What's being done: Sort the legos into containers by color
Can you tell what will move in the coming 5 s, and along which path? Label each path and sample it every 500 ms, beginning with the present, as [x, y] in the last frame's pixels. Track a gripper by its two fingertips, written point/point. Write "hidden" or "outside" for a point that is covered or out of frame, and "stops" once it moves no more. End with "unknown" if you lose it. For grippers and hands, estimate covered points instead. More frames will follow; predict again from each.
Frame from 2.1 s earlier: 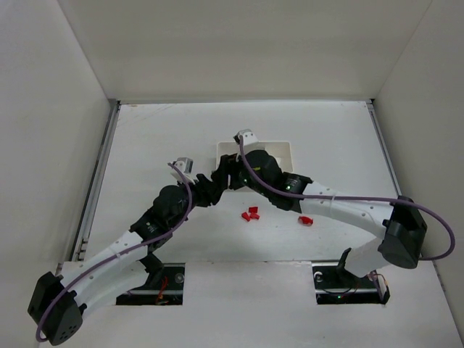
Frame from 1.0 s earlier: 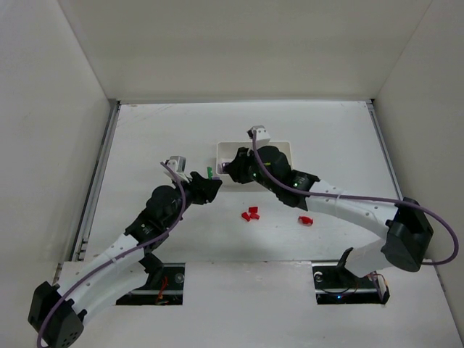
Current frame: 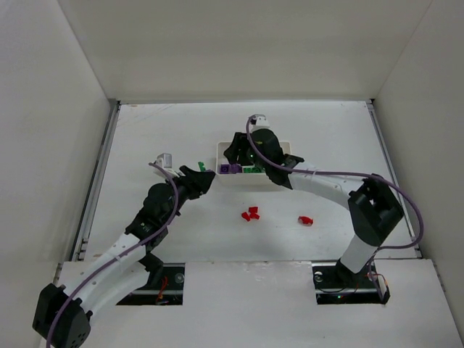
green lego plate: [202, 167] [206, 165] [221, 174] [227, 182] [226, 182] [227, 181] [230, 178] [233, 176] [235, 176] [233, 175] [232, 174]
rounded purple lego: [210, 173] [214, 175] [225, 182] [230, 189] [229, 188] [232, 182] [235, 178] [238, 173] stops
robot's left gripper: [204, 174]/[213, 172] [208, 169]/[213, 163] [225, 184]/[227, 176] [230, 191]/[232, 183] [228, 191]/[230, 181] [224, 173]/[224, 162] [235, 170]/[234, 157] [235, 167]/[232, 155] [238, 175]/[237, 163] stops
robot's right gripper: [225, 152]/[238, 152] [230, 176]/[242, 170] [228, 197]/[235, 181] [228, 196]/[233, 185] [228, 195]/[231, 188] [231, 183]/[234, 178] [236, 178]/[237, 173] [235, 185]/[236, 181] stops

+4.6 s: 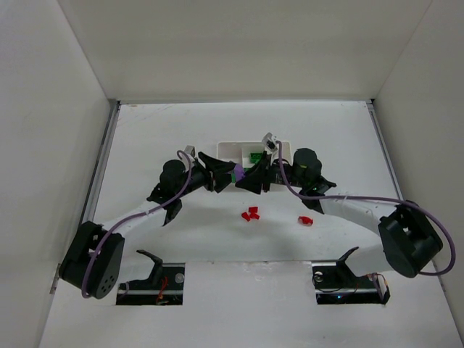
green lego plate: [233, 175] [232, 173] [230, 172] [220, 169] [215, 173] [235, 164] [255, 161] [258, 163] [258, 166] stops
rounded purple lego: [239, 172] [239, 170] [240, 169] [244, 159] [234, 159] hidden hidden hidden hidden hidden hidden
robot's left gripper: [237, 175]/[237, 165] [237, 175]/[237, 165] [235, 172]/[235, 165] [222, 167]/[222, 161] [213, 170]/[215, 165] [232, 161]/[237, 157] [252, 153]/[259, 152] [247, 154]/[263, 154] [236, 167]/[251, 169] [223, 204]/[238, 207] [224, 208]/[238, 210]
robot's right gripper: [236, 183]/[238, 178] [234, 184]/[236, 180] [234, 181]/[236, 177] [241, 170]/[245, 167] [229, 160]/[238, 157] [254, 149]/[259, 149] [290, 182]/[302, 186] [302, 198]/[322, 208] [300, 211]/[318, 219] [302, 216]/[315, 221] [296, 212]/[308, 216]

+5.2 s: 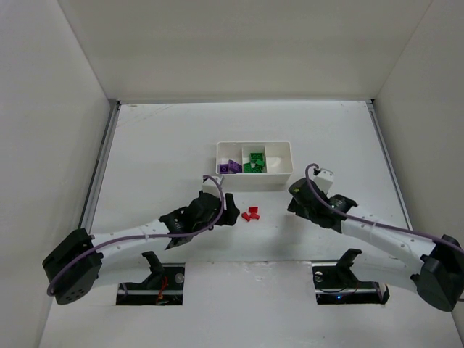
robot's left gripper: [224, 208]/[239, 211] [228, 215]/[243, 219] [231, 216]/[247, 221] [238, 217]/[252, 223] [243, 213]/[251, 217] [249, 183]/[258, 186] [271, 162]/[282, 165] [261, 155]/[275, 159] [226, 178]/[238, 179] [215, 188]/[226, 188] [216, 193]/[229, 194]
robot's right gripper: [292, 204]/[303, 208] [280, 159]/[291, 163] [272, 146]/[287, 151] [280, 152]/[294, 158] [282, 164]/[296, 170] [297, 170]/[303, 173] [307, 165]/[315, 170] [292, 172]/[298, 174] [248, 212]/[261, 208] [248, 217]/[255, 214] [252, 202]/[255, 201]

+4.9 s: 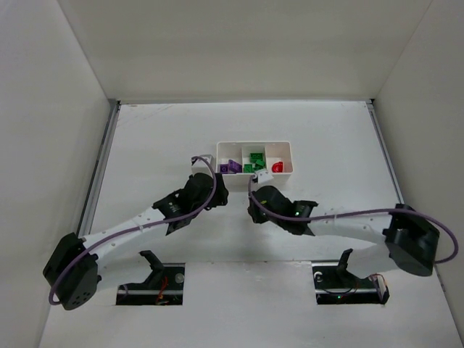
robot's left gripper: [214, 192]/[227, 192] [233, 203]/[247, 207] [248, 203]/[261, 209] [247, 207]/[260, 213] [251, 206]/[259, 210] [262, 170]/[270, 173] [270, 155]/[286, 160] [251, 148]/[278, 154] [166, 176]/[192, 165] [157, 200]/[181, 186] [154, 201]/[177, 186]
robot's right gripper: [250, 210]/[253, 208] [275, 157]/[281, 157] [281, 152]/[296, 155] [284, 162]/[298, 165] [285, 162]/[299, 165] [316, 163]/[320, 165] [320, 160]/[327, 166] [321, 159]/[331, 168] [319, 159]/[335, 173] [321, 165]/[337, 180] [310, 170]/[327, 184]

